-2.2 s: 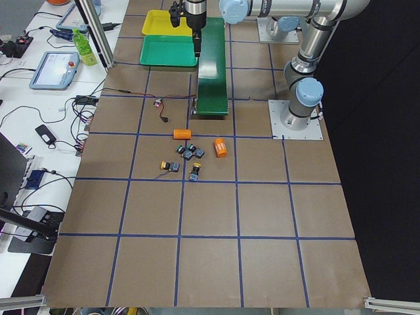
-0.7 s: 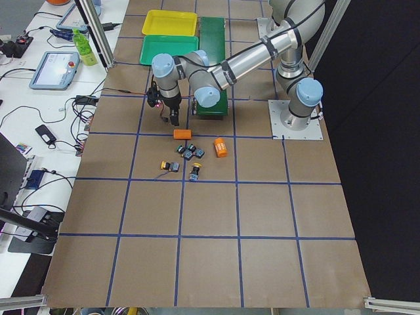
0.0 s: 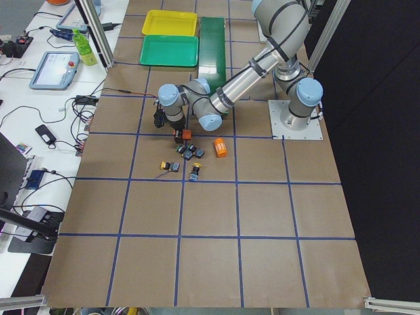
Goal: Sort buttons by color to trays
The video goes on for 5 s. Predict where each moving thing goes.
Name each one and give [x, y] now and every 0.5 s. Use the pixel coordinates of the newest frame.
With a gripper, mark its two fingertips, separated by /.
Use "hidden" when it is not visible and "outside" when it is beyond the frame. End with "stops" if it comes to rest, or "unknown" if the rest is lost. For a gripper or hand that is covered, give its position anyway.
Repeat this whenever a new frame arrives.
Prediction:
plain orange cylinder: [182, 135] [191, 122] [200, 109] [209, 96] [213, 94] [216, 94] [215, 92] [215, 90] [215, 88] [215, 85] [215, 82]
robot's left gripper: [182, 142]/[183, 128] [182, 138]/[183, 130] [185, 122]/[188, 115] [204, 99]/[210, 93] [212, 92]/[220, 89] [211, 96]/[220, 94] [202, 93]/[219, 89] [202, 123]/[217, 114] [211, 146]/[223, 134] [217, 151]/[229, 139] [216, 153]/[227, 143]

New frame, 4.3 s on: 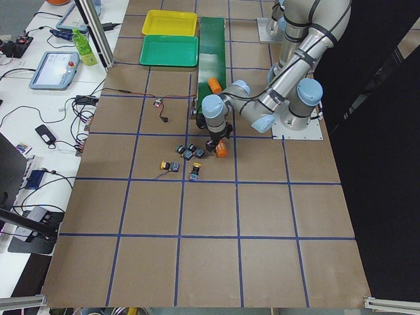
plain orange cylinder: [215, 86] [215, 83] [215, 81] hidden hidden [214, 72] hidden hidden hidden [214, 63] [214, 61]
orange cylinder with white print: [220, 148] [217, 142] [214, 137] [214, 117] [215, 93] [215, 93] [215, 92] [215, 89] [215, 86] [215, 83] [213, 80]
robot's left gripper: [215, 150]/[228, 138] [217, 153]/[228, 142] [213, 146]/[220, 140] [204, 115]/[212, 112] [209, 94]/[218, 92] [211, 93]/[223, 92] [202, 92]/[219, 89] [197, 127]/[212, 118] [191, 153]/[202, 139] [196, 159]/[204, 144] [196, 160]/[203, 146]

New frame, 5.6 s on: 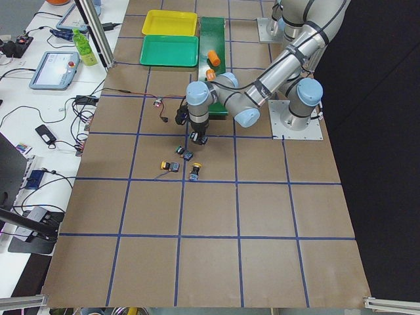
plain orange cylinder: [214, 58] hidden hidden [214, 53] hidden hidden hidden [214, 42] [214, 41] [214, 39] [213, 37]
orange cylinder with white print: [211, 77] [213, 75] [213, 73] [213, 71] [213, 68] [213, 66] [213, 63] [213, 60] [213, 58] [213, 56] [213, 54]
green push button: [199, 138] [200, 114] [205, 95] [210, 88] [211, 88] [213, 87] [213, 84] [213, 81] [213, 78] [213, 76] [213, 74]
robot's left gripper: [199, 146]/[203, 140] [202, 118]/[203, 111] [210, 94]/[210, 89] [216, 94]/[215, 87] [205, 98]/[203, 85] [186, 119]/[188, 104] [179, 147]/[184, 131] [177, 156]/[183, 141] [177, 158]/[184, 143] [179, 159]/[185, 144] [180, 158]/[185, 146]

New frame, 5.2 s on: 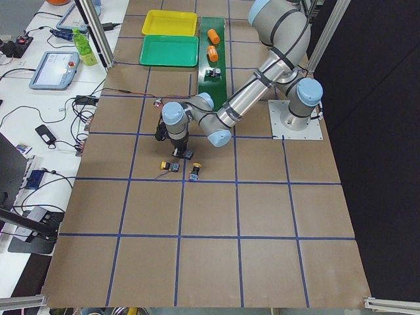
plain orange cylinder: [213, 36] [214, 34] [214, 32] [214, 30] [214, 29] [214, 27] [214, 25] [214, 23] [214, 22] stops
orange cylinder with white print: [213, 54] hidden hidden hidden hidden hidden hidden [213, 39] [213, 38] stops
green push button: [213, 73] [213, 70] [213, 68] [213, 65] [213, 63] [213, 61] [213, 59] [213, 57] [213, 55] stops
green push button: [184, 153] [194, 130] [203, 107] [208, 94] [210, 91] [211, 88] [211, 86] [211, 83] [211, 81] [211, 79] [211, 77]
robot's left gripper: [182, 157]/[186, 149] [186, 146]/[189, 139] [198, 116]/[198, 109] [208, 98]/[208, 92] [209, 95]/[208, 87] [200, 104]/[196, 91] [190, 141]/[190, 125] [190, 171]/[192, 153] [191, 179]/[195, 161] stops

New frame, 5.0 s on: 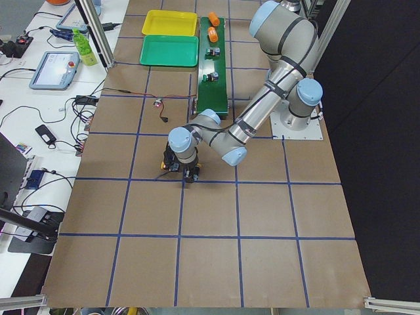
plain orange cylinder: [214, 19] [214, 17] [214, 16] [214, 14] [211, 13] [206, 12] stops
orange cylinder with white print: [213, 34] [213, 33] [213, 31] [213, 29] [213, 27] [213, 25] [213, 24] [213, 22] [213, 21] [213, 19] [213, 17]
green push button: [213, 52] [213, 50] [213, 48] [213, 46] hidden hidden hidden hidden [213, 36] stops
green push button: [211, 77] [211, 75] [211, 74] hidden hidden [211, 64] [211, 63] [211, 61] [211, 59] [211, 57] [211, 55]
yellow push button: [195, 172] [195, 172] [196, 161] [200, 125] [205, 104] [210, 90] [210, 88] [210, 87] [209, 85] [210, 83] [210, 81]
robot's left gripper: [193, 178]/[196, 161] [196, 177]/[199, 161] [198, 168]/[200, 154] [200, 129]/[200, 116] [211, 101]/[210, 90] [214, 96]/[212, 85] [209, 95]/[207, 81] [196, 101]/[194, 87] [175, 138]/[177, 122] [168, 171]/[172, 154] [172, 174]/[176, 158]
robot's right gripper: outside outside outside [201, 1]/outside [208, 11]/[208, 1] [213, 16]/[213, 6] [214, 18]/[214, 8] [214, 19]/[214, 9] [215, 22]/[216, 11] [216, 22]/[216, 12] [216, 25]/[215, 15]

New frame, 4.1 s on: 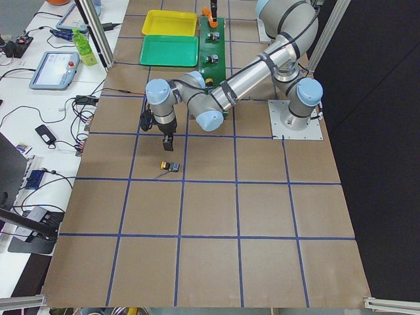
orange cylinder with white print: [213, 20] [213, 19] [213, 17] [214, 15] [215, 14] [216, 14] [218, 13] [222, 14] hidden hidden hidden
green push button: [213, 36] [213, 34] [213, 33] [213, 31] [208, 29] [200, 27] [192, 27] [178, 43] stops
green push button: [211, 59] [211, 57] [211, 55] [211, 53] hidden hidden hidden hidden hidden hidden [211, 40]
yellow push button: [209, 85] [210, 83] [210, 81] [210, 79] [210, 76] [210, 74] [210, 72] hidden hidden hidden [210, 64]
yellow push button: [170, 167] [170, 167] [170, 167] [172, 156] [180, 135] [192, 108] [203, 85] [209, 89] [209, 87] [209, 85] [209, 83]
robot's left gripper: [174, 144]/[176, 127] [168, 172]/[172, 156] [172, 174]/[177, 158] [178, 165]/[180, 158] [190, 135]/[192, 128] [204, 102]/[204, 95] [212, 89]/[212, 83] [213, 91]/[213, 79] [200, 74]/[200, 61] [196, 57]/[196, 43] [196, 54]/[197, 40]
robot's right gripper: [216, 22]/[216, 11] [216, 22]/[216, 12] [216, 26]/[215, 16] [215, 33]/[214, 24] [216, 33]/[215, 27] [213, 30]/[212, 27] [192, 31]/[191, 28] [183, 40]/[182, 34] [188, 34]/[186, 26] [203, 24]/[201, 15] [216, 28]/[214, 20]

